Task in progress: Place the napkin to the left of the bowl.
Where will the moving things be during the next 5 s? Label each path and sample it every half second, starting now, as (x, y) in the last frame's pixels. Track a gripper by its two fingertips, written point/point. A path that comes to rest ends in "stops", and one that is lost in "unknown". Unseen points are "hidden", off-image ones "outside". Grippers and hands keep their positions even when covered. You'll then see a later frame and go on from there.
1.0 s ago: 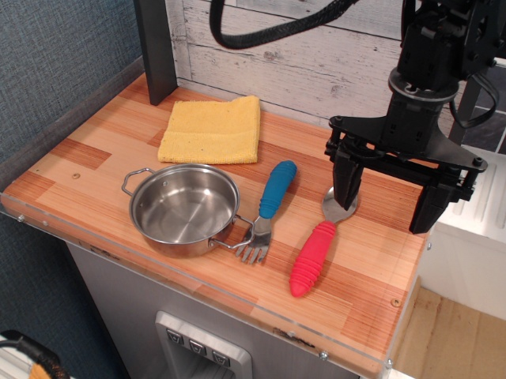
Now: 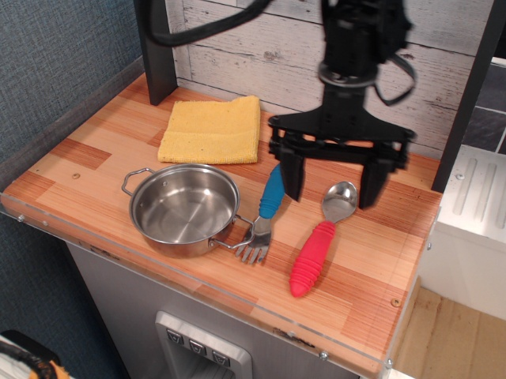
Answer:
yellow napkin: (212, 132) (212, 132) (212, 132) (212, 132) (212, 132) (212, 132) (206, 136) (192, 143) (168, 142) (141, 153) (114, 164)
black robot gripper: (294, 199)/(365, 208) (236, 159)/(296, 161) (212, 136)/(244, 136) (206, 128)/(223, 127) (205, 128)/(213, 127) (210, 137)/(218, 136) (205, 142)/(213, 141) (190, 150)/(199, 148) (167, 148)/(176, 146) (140, 158)/(149, 156) (114, 168)/(123, 166)

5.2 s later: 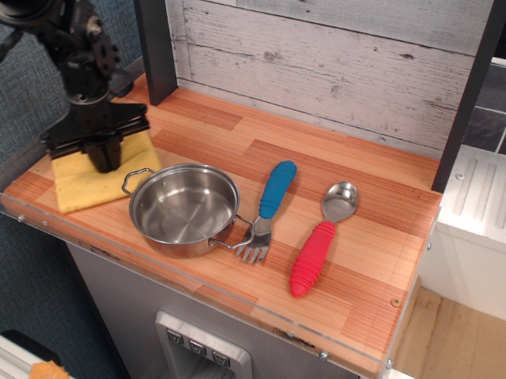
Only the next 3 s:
yellow napkin: (103, 168) (92, 176) (85, 180) stops
black robot gripper: (104, 172)/(113, 170) (92, 181)/(102, 178) (80, 185)/(98, 178) (67, 177)/(103, 161) (60, 154)/(114, 132) (103, 119)/(161, 110) (126, 100)/(183, 98)

